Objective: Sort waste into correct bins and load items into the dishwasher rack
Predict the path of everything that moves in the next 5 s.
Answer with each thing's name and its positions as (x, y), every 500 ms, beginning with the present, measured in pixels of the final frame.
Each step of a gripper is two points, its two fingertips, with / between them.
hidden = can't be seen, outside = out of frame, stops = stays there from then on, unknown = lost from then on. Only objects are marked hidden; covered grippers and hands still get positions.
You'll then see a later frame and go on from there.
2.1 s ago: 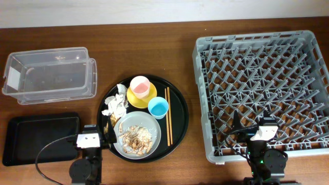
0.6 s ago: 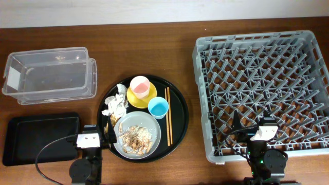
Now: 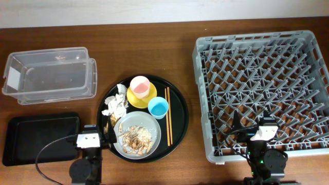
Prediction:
crumpled white napkin: (116, 102) (116, 102) (116, 102) (116, 102) (116, 102) (116, 102) (116, 102) (116, 102) (113, 101) (108, 99) (106, 98)
robot's left gripper: (79, 118)/(108, 116) (99, 113)/(126, 120) (130, 121)/(149, 147) (105, 113)/(132, 124) (102, 106)/(129, 108) (123, 96)/(141, 97) (101, 96)/(118, 92) (101, 104)/(115, 100) (114, 104)/(115, 104) (110, 98)/(110, 98) (100, 93)/(100, 93)

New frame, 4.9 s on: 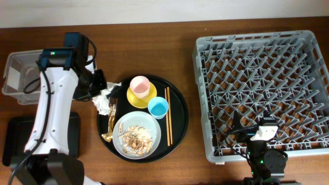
crumpled white napkin: (105, 98) (106, 97) (68, 102) (48, 94) (42, 74) (50, 79) stops
robot's left gripper: (100, 93)/(100, 93) (104, 91)/(104, 91) (62, 92)/(62, 92) (36, 92)/(36, 92) (25, 61)/(25, 61) (36, 71)/(47, 48) (99, 91)/(113, 86) (103, 105)/(116, 104) (112, 105)/(124, 106) (111, 113)/(123, 114) (118, 113)/(118, 113)

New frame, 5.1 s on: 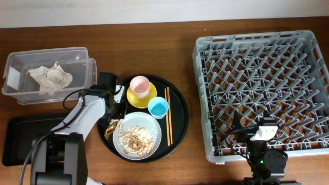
gold foil wrapper: (115, 120) (96, 86) (82, 83) (69, 79) (66, 79) stops
robot's left gripper: (117, 114)/(117, 114) (91, 66)/(91, 66) (49, 70)/(51, 64) (56, 61)/(60, 51) (118, 107)/(134, 102) (121, 116)/(137, 114) (55, 126)/(79, 106) (56, 132)/(80, 110) stops
robot's right gripper: (237, 111)/(264, 111) (237, 111)/(264, 111) (237, 111)/(264, 111) (237, 111)/(264, 111) (237, 111)/(264, 111) (237, 111)/(264, 111) (237, 111)/(264, 111) (217, 120)/(235, 111) (228, 120)/(237, 108) (196, 102)/(219, 88) (134, 127)/(151, 106)

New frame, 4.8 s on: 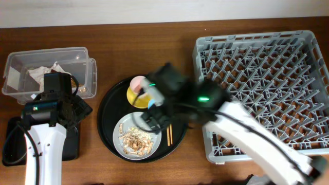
blue cup: (158, 107) hidden hidden hidden (212, 73) (239, 74) (255, 75) (252, 75) (249, 75) (251, 78) (254, 82)
robot's right gripper: (147, 122)/(167, 100) (138, 122)/(152, 108) (142, 118)/(154, 107) (148, 116)/(152, 112) (161, 96)/(161, 96) (257, 67)/(257, 67) (251, 60)/(251, 60) (253, 62)/(253, 62) (254, 68)/(254, 68) (271, 79)/(272, 82) (281, 66)/(284, 68)

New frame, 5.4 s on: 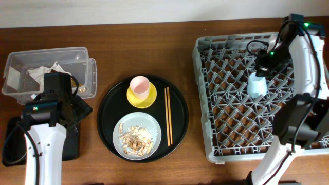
pink cup: (140, 87) (140, 87) (140, 87) hidden hidden hidden hidden (271, 40) (250, 45) (240, 52) (249, 51)
robot's right gripper: (257, 75)/(257, 75) (266, 78)/(266, 78) (248, 58)/(255, 60) (127, 82)/(147, 71) (129, 94)/(134, 90) (135, 94)/(135, 94) (137, 65)/(137, 65) (261, 36)/(261, 36) (257, 38)/(257, 38) (250, 47)/(250, 47) (264, 59)/(264, 59)

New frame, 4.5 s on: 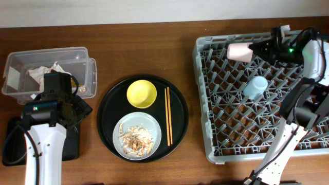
pink cup: (240, 52) (249, 51) (250, 56) (250, 60) (251, 63) stops
yellow bowl: (142, 94) (142, 94) (142, 94) (142, 94) (142, 94) (143, 94) (153, 85) (200, 51) (251, 63) (265, 97) (263, 95)
robot's right gripper: (250, 47)/(250, 47) (264, 59)/(264, 59) (292, 44)/(295, 47) (168, 62)/(182, 56) (123, 101)/(134, 94) (127, 101)/(134, 97) (130, 98)/(130, 98) (188, 40)/(188, 40) (247, 61)/(247, 61) (264, 87)/(264, 87) (263, 85)/(263, 85)

